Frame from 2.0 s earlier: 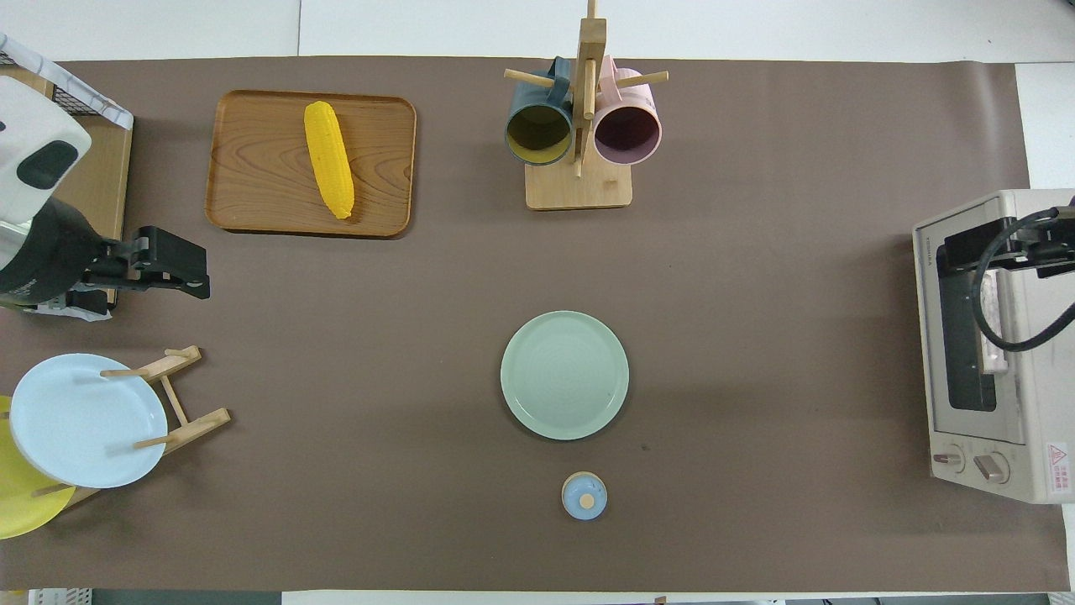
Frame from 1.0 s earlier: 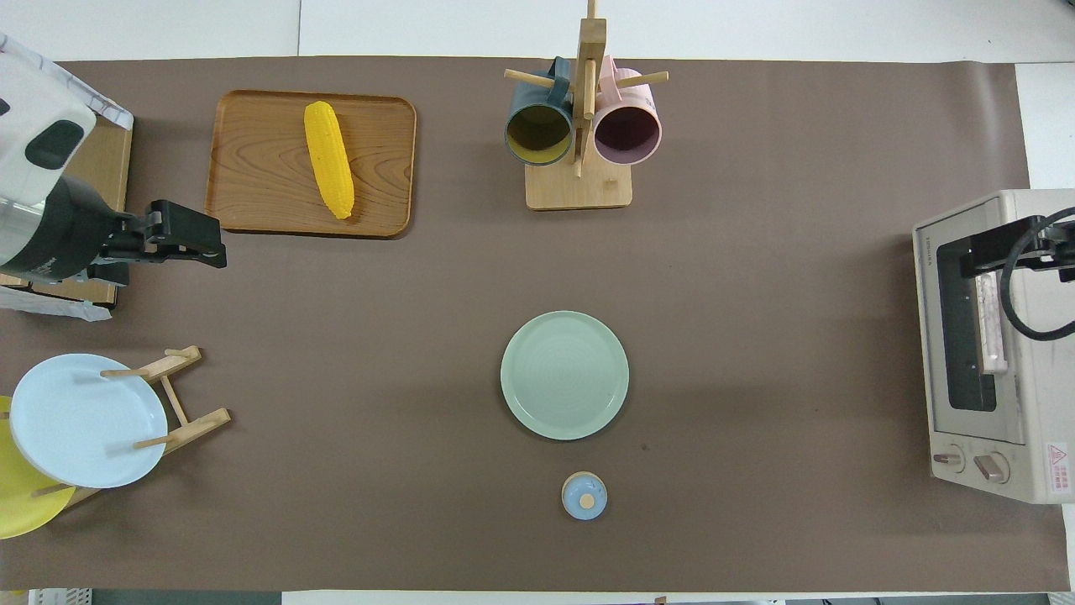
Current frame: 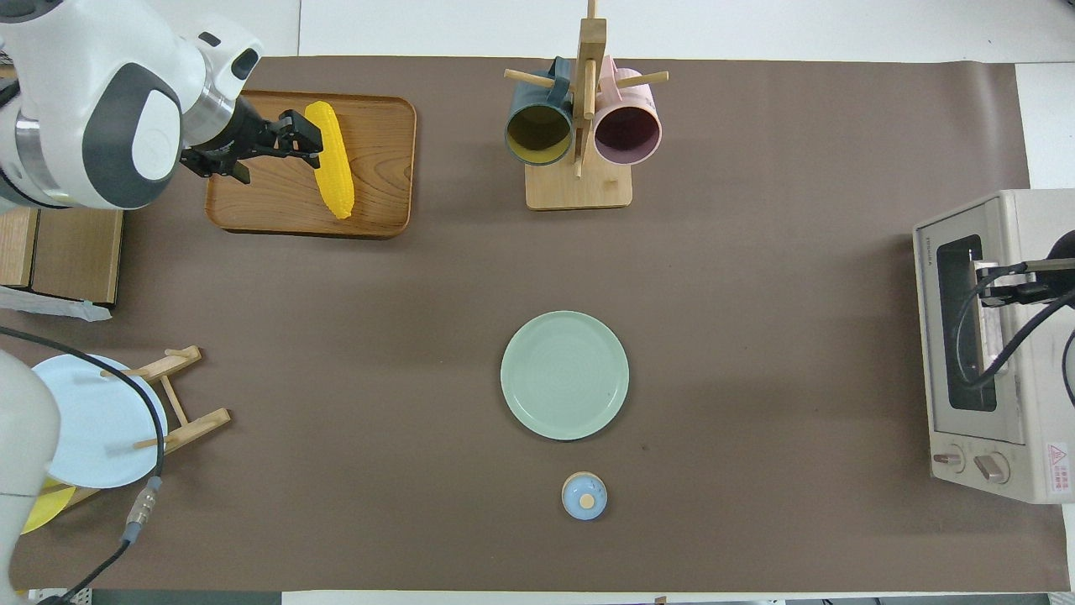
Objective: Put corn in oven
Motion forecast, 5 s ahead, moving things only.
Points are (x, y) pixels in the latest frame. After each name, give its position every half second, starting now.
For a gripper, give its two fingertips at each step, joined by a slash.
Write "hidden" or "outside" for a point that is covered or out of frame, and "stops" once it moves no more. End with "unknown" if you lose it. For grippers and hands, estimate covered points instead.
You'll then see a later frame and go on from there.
yellow corn cob: (329, 160) (329, 160) (329, 160) (329, 160) (329, 160) (328, 163) (326, 165) (376, 213) (510, 337) (549, 382) (564, 385)
oven door with glass window: (967, 319) (967, 319) (967, 319) (967, 319) (967, 319) (967, 319) (966, 319) (950, 320) (916, 322) (892, 326) (881, 328)
robot's left gripper: (308, 154)/(243, 169) (322, 124)/(260, 136) (326, 111)/(266, 122) (339, 119)/(282, 131) (340, 120)/(287, 131) (332, 123)/(301, 129) (327, 119)/(296, 128) (380, 159)/(344, 175) (516, 278)/(481, 288) (557, 327)/(523, 333) (571, 336)/(539, 341)
robot's right gripper: (994, 295)/(993, 295) (990, 301)/(989, 301) (981, 312)/(980, 312) (974, 314)/(973, 314) (988, 316)/(987, 316) (994, 318)/(993, 318) (993, 318)/(992, 318) (966, 317)/(965, 317) (893, 315)/(893, 315) (845, 306)/(844, 306) (824, 304)/(824, 304)

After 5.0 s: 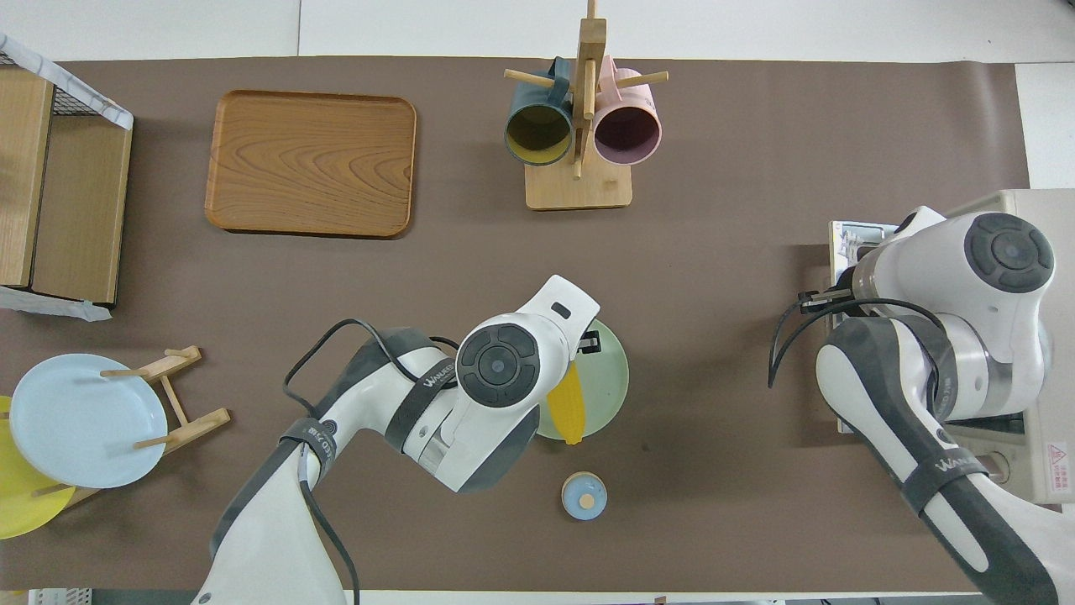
yellow corn cob: (564, 385) (565, 380) (566, 375) (566, 375) (566, 375) (566, 375) hidden (566, 375) (566, 375) (569, 377) (592, 374)
light green plate: (564, 375) (564, 375) (564, 375) (564, 375) (564, 375) (564, 375) (564, 375) (564, 375) (564, 375) (569, 376) (590, 373)
robot's left gripper: (571, 336)/(539, 341) (576, 334)/(537, 340) (548, 314)/(483, 328) (370, 239)/(294, 261) (228, 265)/(140, 281) (172, 302)/(71, 321) (170, 278)/(68, 297) (185, 278)/(87, 295) (190, 279)/(92, 296) (193, 282)/(96, 298) (198, 283)/(101, 298)
robot's right gripper: (824, 304)/(823, 304) (817, 306)/(816, 306) (811, 312)/(811, 312) (798, 300)/(798, 301) (807, 292)/(767, 294) (738, 308)/(671, 312) (571, 327)/(505, 324) (526, 345)/(465, 345) (525, 365)/(483, 366) (515, 382)/(505, 382) (526, 385)/(524, 385)

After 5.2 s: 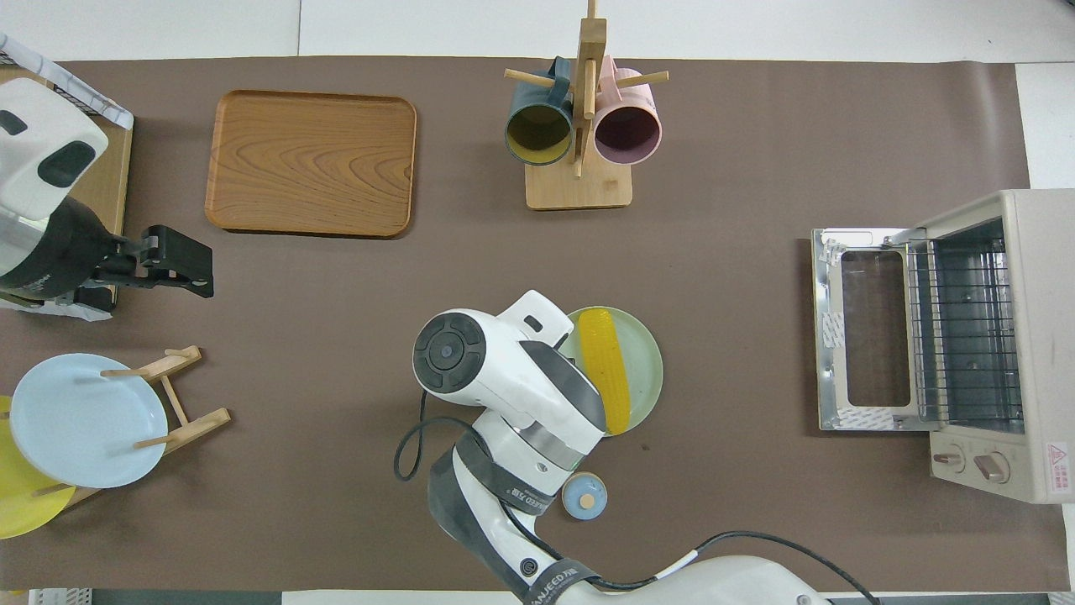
yellow corn cob: (603, 371) (716, 332) (902, 329) hidden hidden hidden (954, 324) hidden hidden (967, 326) (967, 326)
light green plate: (600, 371) (703, 332) hidden hidden hidden hidden (954, 324) hidden hidden (966, 326) (966, 326)
robot's left gripper: (198, 283)/(101, 298) (204, 269)/(109, 285) (209, 267)/(116, 281) (205, 267)/(112, 279) stops
robot's right gripper: (543, 375)/(542, 375) (636, 335)/(634, 336) (789, 334)/(787, 334) (857, 323)/(855, 323) (916, 323)/(914, 323) (912, 334)/(910, 335) (920, 337)/(900, 341) (920, 327)/(892, 333) (921, 308)/(891, 316) (798, 290)/(793, 291) (771, 315)/(769, 315)

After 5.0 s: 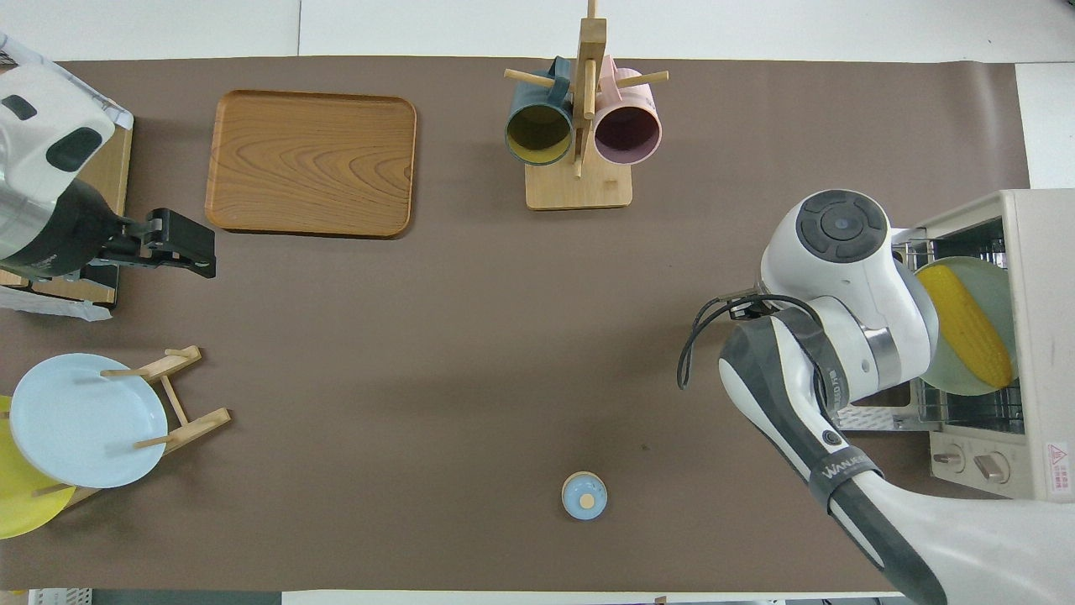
light green plate: (966, 326) (966, 326) (966, 326) (966, 326) (968, 326) (979, 326) hidden hidden hidden (1018, 326) (1018, 326)
oven door with glass window: (872, 329) (872, 329) (872, 329) (872, 329) (872, 329) (882, 327) (942, 320) (966, 319) stops
robot's right gripper: (770, 313)/(768, 313) (786, 330)/(784, 331) (805, 329)/(804, 329) (810, 333)/(809, 333) (812, 333)/(810, 333) (835, 331)/(834, 331) (944, 322)/(942, 323) (994, 320)/(992, 321) (1003, 315)/(991, 318) (997, 280)/(946, 288) (1019, 277)/(935, 288)

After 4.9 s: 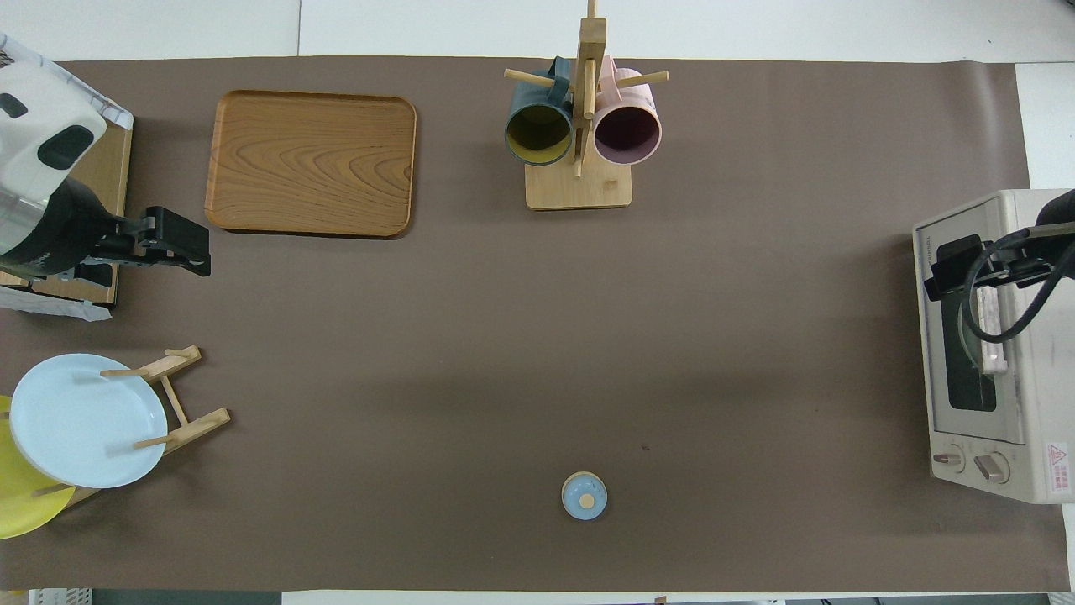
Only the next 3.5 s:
robot's right gripper: (1020, 277)/(937, 289) (1024, 285)/(937, 297) (1039, 283)/(948, 288) (1031, 280)/(939, 281) (1037, 272)/(944, 273) stops

